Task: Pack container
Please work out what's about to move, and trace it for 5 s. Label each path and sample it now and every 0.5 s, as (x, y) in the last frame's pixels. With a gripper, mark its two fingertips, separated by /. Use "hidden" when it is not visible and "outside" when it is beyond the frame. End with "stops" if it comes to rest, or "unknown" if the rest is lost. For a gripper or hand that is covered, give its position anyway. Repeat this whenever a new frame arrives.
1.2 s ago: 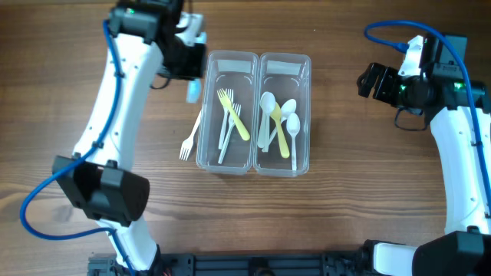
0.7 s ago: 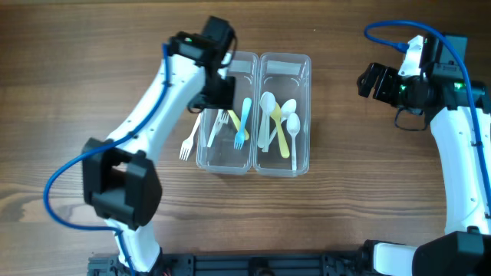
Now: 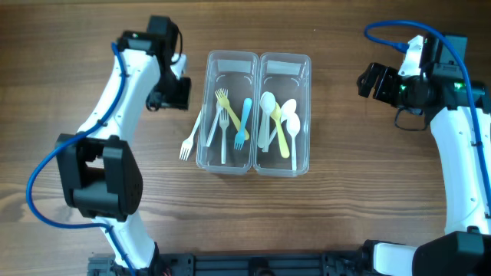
white plastic fork: (191, 137) (191, 137) (193, 134) (203, 118) (225, 91) (252, 103) stops
clear container of forks: (228, 112) (231, 113) (237, 113) stops
clear container of spoons: (283, 115) (286, 115) (292, 115) stops
robot's left gripper: (168, 107)/(186, 109) (183, 138)/(199, 141) (188, 137)/(199, 139) (184, 141)/(184, 141) (224, 92)/(228, 92) (221, 93)/(238, 92) (146, 80)/(156, 77) (100, 75)/(132, 73) (67, 133)/(127, 129) stops
robot's right gripper: (360, 81)/(395, 94) (360, 81)/(395, 94) (360, 81)/(395, 94) (360, 81)/(395, 93) (360, 81)/(395, 94) (360, 79)/(396, 91) (373, 78)/(373, 78) (397, 62)/(397, 62) (395, 129)/(456, 115) (394, 129)/(456, 115) (389, 135)/(449, 122)

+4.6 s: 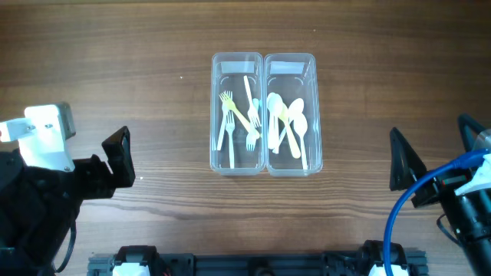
robot's left gripper: (67, 134)/(127, 130) (67, 134)/(127, 130) (67, 134)/(127, 130) (67, 134)/(127, 130) (67, 134)/(127, 130) (67, 134)/(127, 130) (67, 134)/(127, 130) (67, 134)/(127, 130) (67, 136)/(127, 132) (77, 136)/(131, 132) (112, 150)/(156, 148)
robot's right gripper: (394, 129)/(456, 115) (387, 133)/(447, 119) (358, 148)/(407, 135) (347, 150)/(390, 138) (343, 149)/(385, 138) stops

